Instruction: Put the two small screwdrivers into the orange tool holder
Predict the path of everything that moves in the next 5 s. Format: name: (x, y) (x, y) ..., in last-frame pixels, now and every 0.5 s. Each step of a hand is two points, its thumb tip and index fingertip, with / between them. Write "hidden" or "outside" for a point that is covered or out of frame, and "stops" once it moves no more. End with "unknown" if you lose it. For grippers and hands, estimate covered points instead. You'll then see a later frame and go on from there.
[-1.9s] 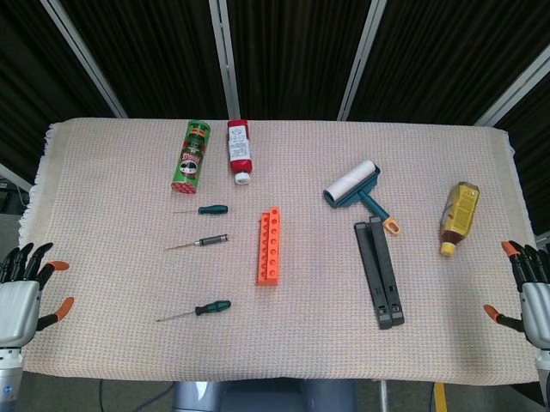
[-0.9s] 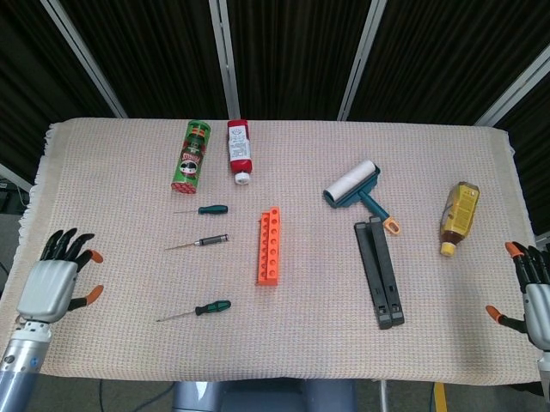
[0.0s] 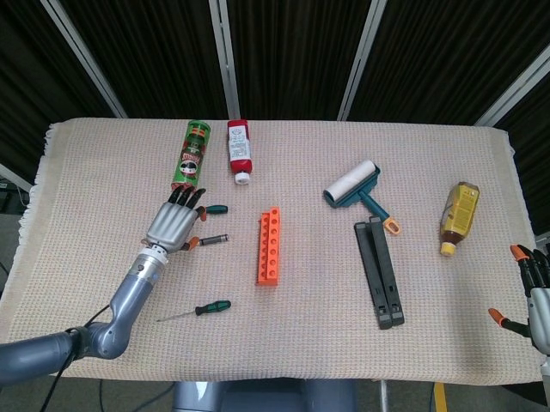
black and silver screwdriver: (205, 241) (205, 241) (205, 241) (205, 241) (205, 241) (205, 241) (213, 236) (234, 216) (258, 201) (275, 190) (283, 187)
left hand: (197, 239)/(204, 218) (213, 239)/(217, 224) (218, 244)/(222, 231) (217, 241)/(220, 233) (222, 243)/(223, 233) (222, 243)/(223, 234) (226, 237)/(228, 228) (242, 215)/(243, 205) (261, 199)/(261, 188) (277, 188)/(277, 177) (285, 186)/(286, 176)
right hand: (491, 310)/(512, 246) (496, 312)/(520, 249) (500, 314)/(526, 251) (503, 314)/(529, 252) (505, 316)/(533, 254) (507, 318)/(536, 255) (507, 318)/(536, 255) (507, 318)/(535, 256) (508, 318)/(536, 256) (511, 316)/(539, 253) (514, 316)/(544, 253)

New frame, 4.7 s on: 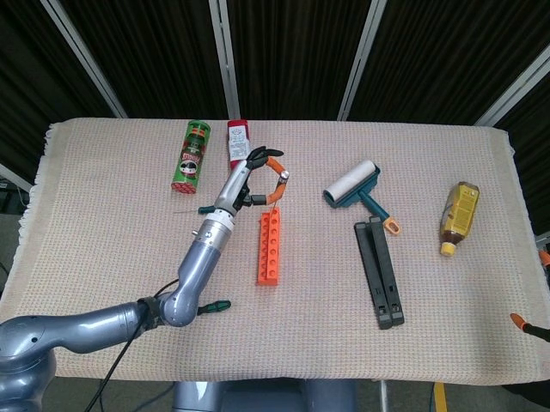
black and silver screwdriver: (280, 186) (284, 188) (283, 197) (280, 205) (278, 216) (280, 223) (284, 227) (287, 231) stops
orange tool holder: (269, 246) (269, 246) (269, 246) (269, 247) (270, 252) (271, 255) (274, 257) stops
left hand: (283, 185)/(284, 174) (287, 187)/(287, 177) (285, 196)/(285, 185) (281, 203)/(281, 193) (278, 212)/(277, 203) (279, 219)/(278, 210) (282, 224)/(281, 214) (284, 228)/(283, 219) (286, 233)/(285, 222) (291, 234)/(289, 224) (286, 234)/(284, 223)
right hand: (512, 315)/(541, 251) (516, 316)/(546, 253) (517, 317)/(547, 254) (517, 317)/(547, 254) (517, 317)/(548, 255) (518, 318)/(548, 256) (519, 318)/(548, 257) (519, 318)/(548, 257) (520, 319)/(548, 257) (521, 320)/(548, 258) (524, 322)/(548, 260)

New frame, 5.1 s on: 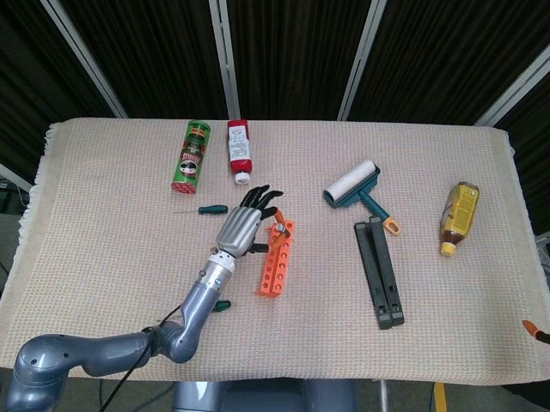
black and silver screwdriver: (286, 233) (275, 227) (277, 228) (275, 226) (280, 227) (281, 227) stops
left hand: (284, 233)/(282, 223) (281, 227)/(289, 207) (284, 229)/(286, 187) (283, 223)/(293, 204) (290, 223)/(302, 213) (288, 224)/(300, 224) (290, 231)/(300, 234) (283, 229)/(290, 233) (258, 217)/(264, 216) (217, 213)/(220, 205) (192, 223)/(192, 204)

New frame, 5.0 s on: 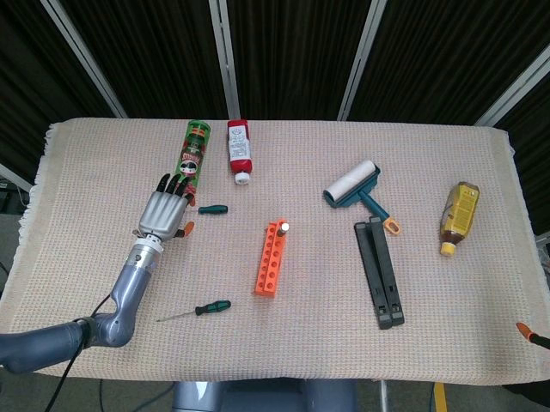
small teal screwdriver: (208, 210) (208, 210) (208, 210) (208, 213) (212, 211) (236, 214) (231, 227) (256, 244) (273, 254) stops
left hand: (192, 223)/(192, 204) (202, 217)/(204, 195) (217, 220)/(218, 198) (221, 218)/(223, 204) (226, 215)/(224, 203) (247, 212)/(243, 202) (230, 222)/(230, 209) (258, 245)/(260, 233) (276, 257)/(278, 244) (277, 262)/(278, 248) (275, 263)/(276, 249)
right hand: (517, 324)/(548, 261) (522, 325)/(548, 263) (524, 325)/(548, 264) (529, 328)/(548, 266) (529, 328)/(548, 266) (525, 327)/(548, 265) (523, 327)/(548, 265) (526, 329)/(548, 267) (530, 330)/(548, 268) stops

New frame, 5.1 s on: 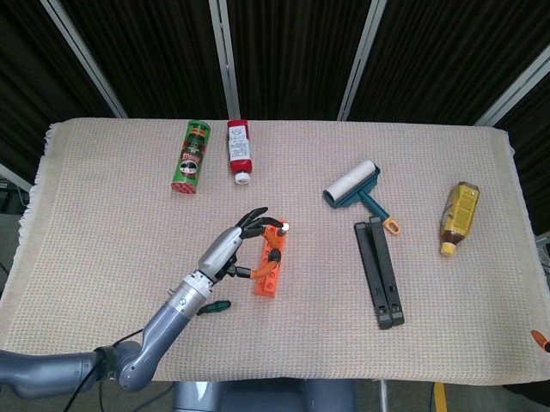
small teal screwdriver: (273, 258) (274, 260) (270, 264) (266, 268) (266, 270) (268, 272) stops
left hand: (275, 263)/(276, 249) (275, 264)/(277, 251) (270, 269)/(272, 256) (266, 272)/(267, 258) (265, 274)/(266, 261) (268, 277)/(269, 263) (270, 278)/(270, 265) (272, 278)/(273, 265) (273, 279)/(274, 266) (271, 276)/(277, 243) (263, 269)/(266, 227)

